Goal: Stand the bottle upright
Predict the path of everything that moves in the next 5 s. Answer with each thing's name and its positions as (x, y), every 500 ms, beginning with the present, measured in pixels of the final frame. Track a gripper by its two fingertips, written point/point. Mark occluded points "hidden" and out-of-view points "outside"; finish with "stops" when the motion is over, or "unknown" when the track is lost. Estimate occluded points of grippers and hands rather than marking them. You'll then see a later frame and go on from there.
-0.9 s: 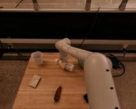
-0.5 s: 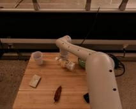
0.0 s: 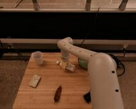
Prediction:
small bottle with white label: (67, 66) (65, 69) (65, 68) stops
robot's right gripper: (63, 70)/(67, 62) (63, 68)/(65, 65) (63, 67)/(65, 64) (62, 69)/(67, 61) (63, 69)/(67, 61) (63, 68)/(68, 60) (62, 69)/(67, 61) (61, 71)/(65, 63) (61, 72)/(65, 63) (61, 71)/(64, 66) (62, 69)/(63, 68)

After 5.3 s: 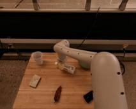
small bottle with white label: (66, 68) (65, 66) (64, 65) (64, 63) (62, 63) (61, 63) (61, 63) (61, 63) (60, 63) (59, 63) (59, 63)
robot's right gripper: (62, 68)/(63, 67) (62, 65)/(62, 65) (62, 64)/(62, 63) (60, 63)/(60, 63) (58, 63)/(58, 62) (57, 62)/(57, 62) (58, 64)/(58, 61) (58, 63)/(58, 61) (58, 62)/(58, 61) (58, 62)/(58, 61) (57, 63)/(59, 60)

